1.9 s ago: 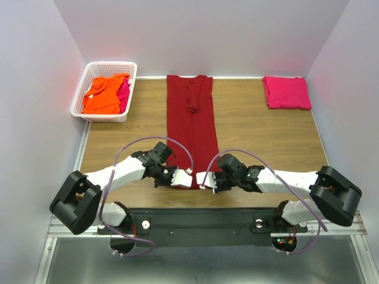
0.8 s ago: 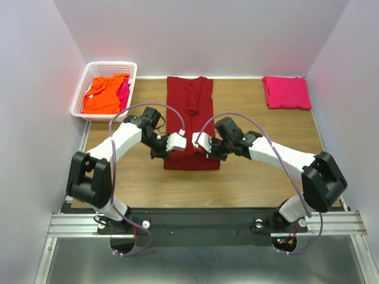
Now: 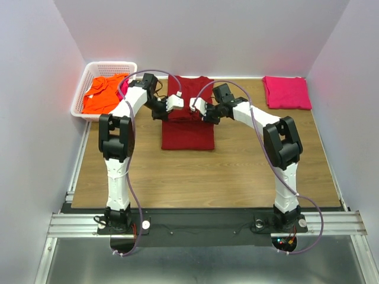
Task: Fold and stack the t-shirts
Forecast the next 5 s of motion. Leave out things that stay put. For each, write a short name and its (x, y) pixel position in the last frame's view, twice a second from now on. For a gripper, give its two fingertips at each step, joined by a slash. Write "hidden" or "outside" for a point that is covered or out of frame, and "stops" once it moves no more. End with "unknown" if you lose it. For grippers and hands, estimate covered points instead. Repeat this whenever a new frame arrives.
dark red t-shirt: (189, 114) (188, 112) (188, 112) (188, 112) (188, 112) (188, 112) (188, 112) (190, 122) (192, 135) (193, 144) (193, 151)
robot's left gripper: (168, 120)/(168, 120) (168, 114)/(168, 114) (159, 109)/(161, 117) (162, 137)/(162, 146) (166, 138)/(165, 147) (166, 136)/(166, 145) (166, 144)/(166, 144) (163, 152)/(163, 152) (160, 168)/(160, 168) (168, 125)/(168, 125) (171, 135)/(171, 135)
robot's right gripper: (204, 121)/(204, 121) (204, 116)/(204, 116) (207, 118)/(208, 112) (204, 148)/(205, 143) (205, 148)/(206, 144) (206, 145)/(206, 144) (206, 144)/(206, 144) (209, 152)/(209, 152) (213, 169)/(213, 169) (213, 136)/(213, 136) (213, 139)/(213, 139)

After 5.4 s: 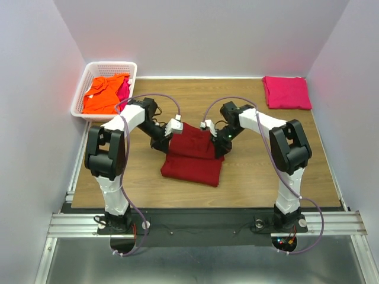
robot's left gripper: (168, 151)/(168, 152) (177, 132)/(176, 142) (195, 138)/(193, 148) (195, 147)/(194, 153) (193, 152)/(193, 152) (193, 129)/(193, 129) (190, 134)/(190, 134) (190, 140)/(190, 140) (190, 141)/(190, 141) (192, 134)/(192, 134) (191, 134)/(191, 134)
robot's right gripper: (216, 157)/(216, 157) (203, 129)/(205, 127) (199, 140)/(200, 139) (199, 142)/(200, 141) (197, 144)/(198, 144) (197, 146)/(198, 145) (197, 130)/(198, 129) (195, 130)/(195, 129) (194, 148)/(194, 148) (194, 147)/(194, 147) (195, 131)/(198, 128)

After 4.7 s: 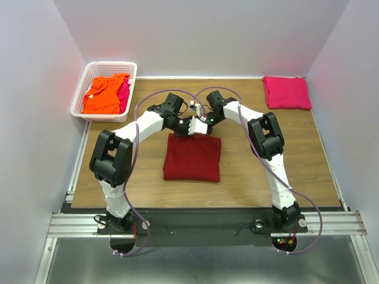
dark red t-shirt: (192, 157) (192, 157) (192, 157) (192, 157) (193, 156) (193, 156) (194, 156) (194, 156) (194, 156) (192, 150) (194, 137)
robot's left gripper: (192, 135)/(192, 135) (191, 130)/(191, 132) (173, 123)/(174, 127) (171, 132)/(173, 136) (172, 135)/(173, 139) (171, 135)/(171, 135) (169, 129)/(171, 135) (174, 133)/(175, 137) (172, 135)/(172, 135) (172, 125)/(172, 125) (172, 111)/(174, 115)
robot's right gripper: (194, 142)/(195, 142) (200, 125)/(204, 122) (215, 129)/(219, 126) (212, 139)/(216, 136) (216, 145)/(218, 143) (218, 142)/(218, 142) (218, 140)/(218, 140) (219, 142)/(219, 142) (219, 142)/(219, 142) (220, 140)/(220, 140) (219, 129)/(222, 126)

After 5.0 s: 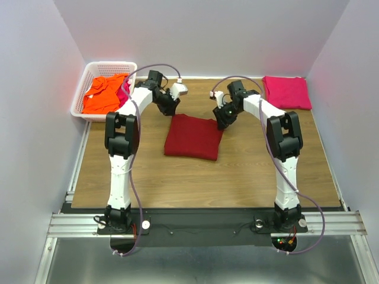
dark red t-shirt: (194, 137) (194, 137) (199, 135) (200, 133) (201, 130) (200, 129) (199, 130) (195, 130) (196, 130) (198, 128) (198, 128)
robot's left gripper: (172, 111)/(174, 115) (177, 99)/(180, 100) (185, 120)/(187, 120) (184, 115)/(186, 114) (188, 135)/(189, 134) (183, 130)/(185, 131) (182, 147)/(184, 146) (176, 126)/(179, 127) (181, 111)/(184, 111) (172, 102)/(178, 103) (205, 117)/(209, 129)
robot's right gripper: (219, 129)/(222, 126) (206, 115)/(210, 115) (209, 125)/(211, 126) (212, 121)/(214, 122) (208, 137)/(210, 138) (205, 131)/(207, 132) (206, 149)/(208, 150) (208, 119)/(211, 120) (211, 112)/(213, 113) (215, 105)/(222, 107) (229, 118)/(241, 122)

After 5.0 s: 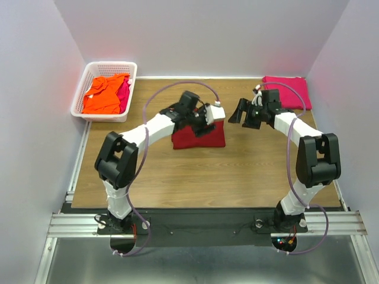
dark red t-shirt: (198, 128) (198, 128) (199, 128) (201, 128) (202, 128) (203, 128) (214, 122) (232, 111) (244, 95) (249, 91) (257, 87)
robot's left gripper: (206, 120)/(209, 132) (218, 136)/(218, 148) (222, 145)/(222, 146) (228, 135)/(228, 135) (228, 137)/(228, 137) (228, 134)/(228, 134) (224, 128)/(225, 131) (197, 112)/(202, 119) (191, 118)/(196, 125) (189, 115)/(197, 124) (188, 113)/(198, 125)
robot's right gripper: (229, 120)/(241, 125) (231, 130)/(242, 138) (229, 133)/(238, 142) (226, 132)/(232, 141) (220, 125)/(223, 131) (218, 119)/(220, 123) (220, 116)/(220, 116) (243, 95)/(243, 95) (254, 79)/(254, 79) (258, 74)/(258, 74) (267, 66)/(267, 66)

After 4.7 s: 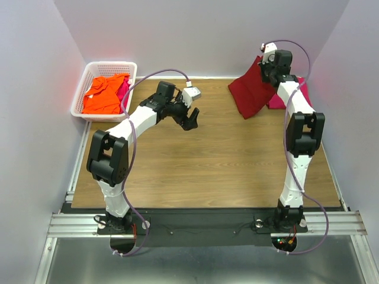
dark red t-shirt: (253, 89) (260, 85) (267, 82) (276, 79) (289, 83) (290, 93) stops
robot's left gripper: (188, 114)/(198, 126) (188, 113)/(198, 125) (188, 113)/(198, 125) (188, 113)/(198, 125) (188, 115)/(197, 127) (187, 115)/(196, 127) (186, 114)/(195, 126) (184, 116)/(193, 126) (178, 116)/(189, 126) (173, 96)/(186, 105) (156, 112)/(171, 119)
robot's right gripper: (262, 73)/(262, 73) (268, 64)/(268, 64) (272, 61)/(272, 61) (280, 61)/(280, 61) (302, 66)/(302, 66) (299, 84)/(299, 84) (294, 77)/(309, 74) (283, 73)/(292, 73) (265, 84)/(273, 83) (263, 63)/(278, 61) (244, 123)/(257, 122)

